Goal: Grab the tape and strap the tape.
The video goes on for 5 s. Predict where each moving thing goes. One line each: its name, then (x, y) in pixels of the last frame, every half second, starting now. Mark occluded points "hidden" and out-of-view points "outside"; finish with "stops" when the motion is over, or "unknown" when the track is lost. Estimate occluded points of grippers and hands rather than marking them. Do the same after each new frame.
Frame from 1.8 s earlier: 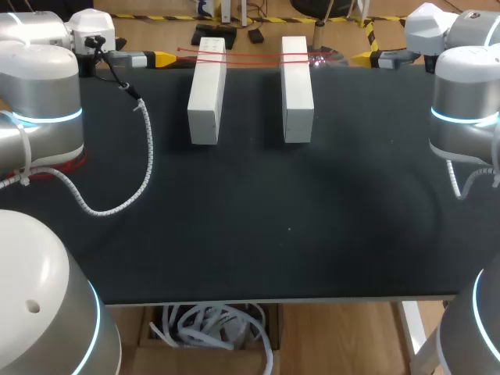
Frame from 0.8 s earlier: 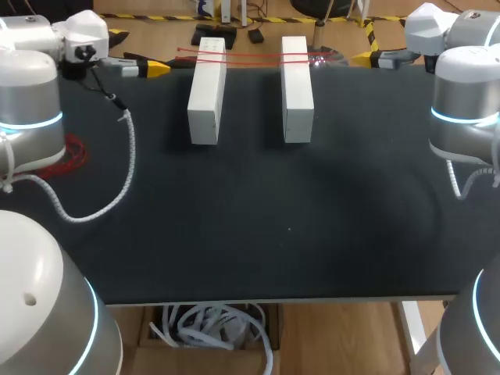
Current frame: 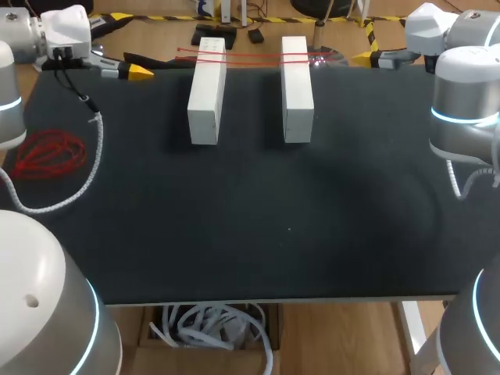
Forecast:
robot's left gripper: (142, 45) (154, 37) (163, 43) (169, 47) (173, 51) (173, 55) (172, 56) (173, 58) (175, 58) (176, 57) (182, 50)

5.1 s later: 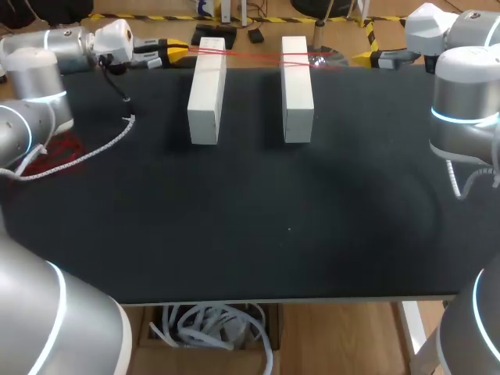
red cord piece: (259, 56) (256, 53) (252, 52) (251, 53) (254, 53) (256, 55) (256, 67) (257, 66) (265, 62) (262, 60) (259, 60)
robot's left gripper: (183, 48) (175, 41) (169, 37) (169, 37) (169, 36) (167, 33) (162, 35) (162, 37) (167, 39) (166, 44) (163, 44)

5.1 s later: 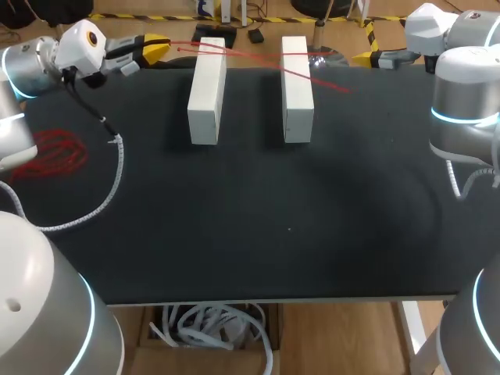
robot's right gripper: (379, 41) (379, 41) (382, 43) (388, 58) (354, 87) (333, 96) (333, 98) (329, 105) (319, 100) (327, 92) (331, 77)

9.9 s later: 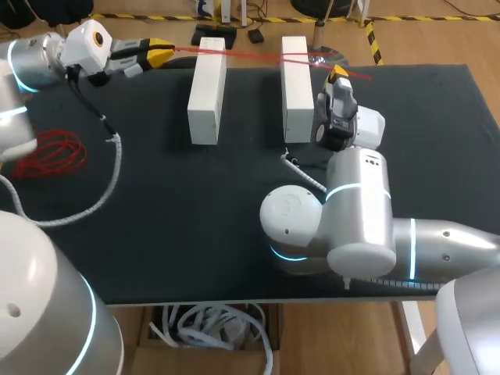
red cord piece: (270, 57) (270, 59) (271, 67) (272, 75) (274, 81) (275, 86) (275, 88) (275, 88) stops
robot's left gripper: (168, 48) (168, 41) (170, 36) (182, 36) (194, 30) (211, 29) (212, 33) stops
robot's right gripper: (336, 74) (336, 74) (336, 74) (336, 74) (336, 74) (336, 74) (336, 74) (336, 74) (335, 70) (325, 63) (322, 56)

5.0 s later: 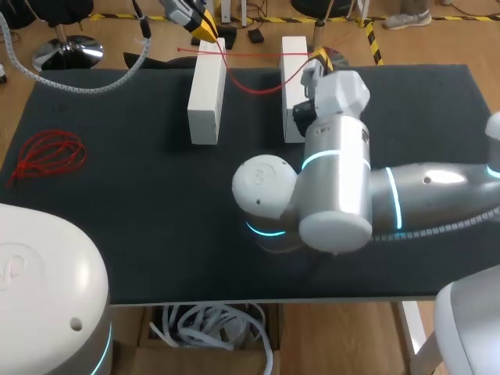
red cord piece: (273, 91) (273, 89) (269, 91) (269, 91) (273, 90) (276, 85) (280, 80) (277, 74) (269, 68) (264, 61) (266, 57)
robot's right gripper: (322, 56) (318, 44) (307, 43) (303, 43) (304, 40) (314, 27) (313, 24) (308, 27) (286, 30) (280, 10) (283, 9)

